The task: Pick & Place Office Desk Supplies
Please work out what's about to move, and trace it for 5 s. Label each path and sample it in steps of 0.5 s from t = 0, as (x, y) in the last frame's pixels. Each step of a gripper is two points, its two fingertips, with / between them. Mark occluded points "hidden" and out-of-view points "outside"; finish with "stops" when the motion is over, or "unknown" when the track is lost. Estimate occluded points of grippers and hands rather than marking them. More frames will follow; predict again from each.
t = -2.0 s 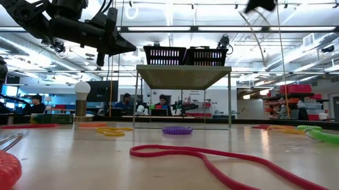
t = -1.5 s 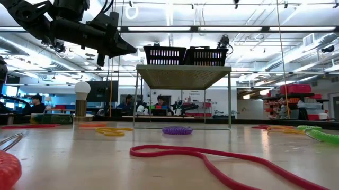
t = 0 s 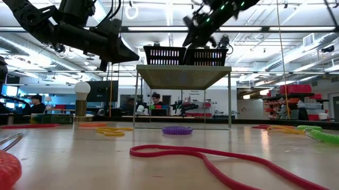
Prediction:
orange coil keychain: (93, 125) (93, 125) (93, 125) (93, 125) (93, 125) (92, 120) (87, 92) (130, 42) (167, 46) hidden hidden
robot's left gripper: (139, 58)/(139, 58) (139, 56)/(140, 55) (127, 66)/(127, 66) (83, 103)/(83, 102) (90, 119)/(91, 119) (87, 125)/(87, 125) (86, 79)/(86, 79) (132, 37)/(132, 37) (173, 45)/(173, 45) (175, 61)/(178, 59) (168, 30)/(168, 29)
robot's right gripper: (183, 45)/(187, 48) (204, 29)/(204, 30) (218, 22)/(218, 23) (218, 32)/(219, 32) (215, 28)/(215, 28) stops

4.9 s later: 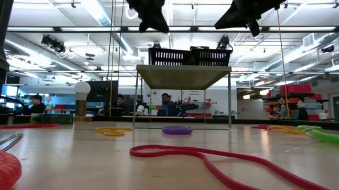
black slotted basket: (169, 58) (169, 58) (169, 58) (167, 58) (164, 58) (162, 58) stops
green coil keychain: (326, 137) (326, 137) (326, 137) (326, 137) (326, 137) (326, 137) (326, 137) (326, 137) (326, 137) (327, 137) (290, 75)
robot's left gripper: (167, 33)/(168, 31) (168, 47)/(168, 47) (157, 53)/(157, 53) (151, 43)/(151, 43) (151, 23)/(151, 23) (136, 25)/(136, 25) (131, 45)/(131, 45) (128, 55)/(128, 55) (128, 56)/(128, 56) (128, 57)/(128, 57) (131, 56)/(131, 55)
robot's right gripper: (215, 27)/(215, 27) (215, 27)/(215, 27) (215, 27)/(215, 27) (218, 25)/(219, 25) (229, 65)/(230, 65) (221, 62)/(221, 62) (243, 55)/(243, 56) (296, 67)/(296, 68) outside outside (298, 76)/(297, 77)

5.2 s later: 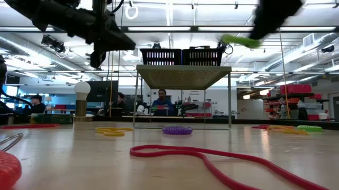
green coil keychain: (240, 41) (188, 37) (185, 35) (182, 32) (173, 39) (162, 47) hidden hidden hidden hidden hidden
robot's left gripper: (135, 48)/(135, 45) (154, 45)/(158, 33) (181, 38)/(185, 21) (182, 31)/(183, 28) (161, 22)/(162, 20) (159, 47)/(160, 45) (162, 52)/(167, 47) (155, 41)/(156, 39) (133, 38)/(133, 37) (123, 57)/(123, 56) (122, 59)/(123, 58)
robot's right gripper: (247, 47)/(246, 47) (194, 43)/(194, 43) (186, 36)/(186, 36) (186, 35)/(186, 35) (185, 35)/(187, 35) (186, 39)/(187, 39) (188, 41)/(189, 40) (196, 36)/(196, 36) (221, 28)/(221, 28) (235, 39)/(235, 39) (251, 50)/(252, 52)

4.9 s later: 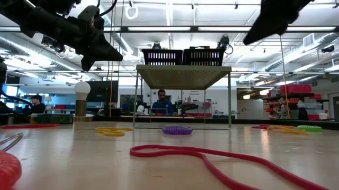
yellow rubber band: (287, 130) (287, 130) (287, 130) (287, 130) (287, 130) (289, 131) (289, 131) (285, 97) (281, 63) (276, 30) (239, 34)
robot's right gripper: (244, 44)/(244, 45) (275, 65)/(282, 70) (305, 102)/(311, 105) (291, 115)/(304, 121) (292, 134)/(298, 135) (290, 117)/(290, 118) (293, 121)/(289, 120) (292, 138)/(286, 135) (285, 121)/(285, 121) (273, 28)/(273, 28) outside

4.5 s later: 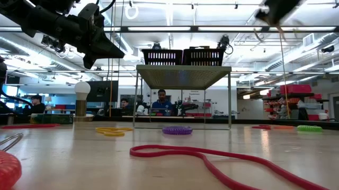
yellow rubber band: (276, 30) (239, 34) (202, 38) (180, 40) hidden hidden hidden hidden hidden hidden hidden
robot's left gripper: (124, 56)/(124, 55) (124, 56)/(124, 55) (124, 56)/(124, 55) (124, 56)/(124, 55) (124, 56)/(124, 55) (124, 56)/(124, 55) (125, 54)/(125, 54) (127, 49)/(127, 48) (129, 45)/(129, 44) (124, 43)/(124, 42) (113, 47)/(113, 46)
robot's right gripper: (273, 28)/(273, 28) outside outside (180, 48)/(180, 48) (180, 61)/(180, 61) (179, 56)/(183, 58) (210, 23)/(210, 24) (230, 29)/(230, 29) (239, 41)/(239, 41) (251, 41)/(251, 42) (253, 36)/(252, 36)

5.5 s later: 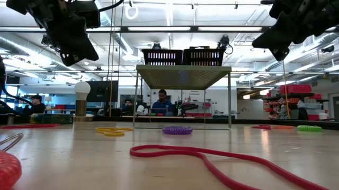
red rubber band: (31, 126) (31, 126) (31, 126) (31, 126) (31, 126) (31, 126) (33, 118) (45, 94) (92, 32) (141, 30) (167, 42)
robot's left gripper: (97, 59)/(97, 58) (64, 60)/(64, 60) outside outside (20, 108)/(25, 105) (44, 121)/(51, 120) (41, 130)/(43, 130) (54, 83)/(54, 82) (95, 22)/(95, 22) (145, 23)/(145, 23) (174, 42)/(174, 42)

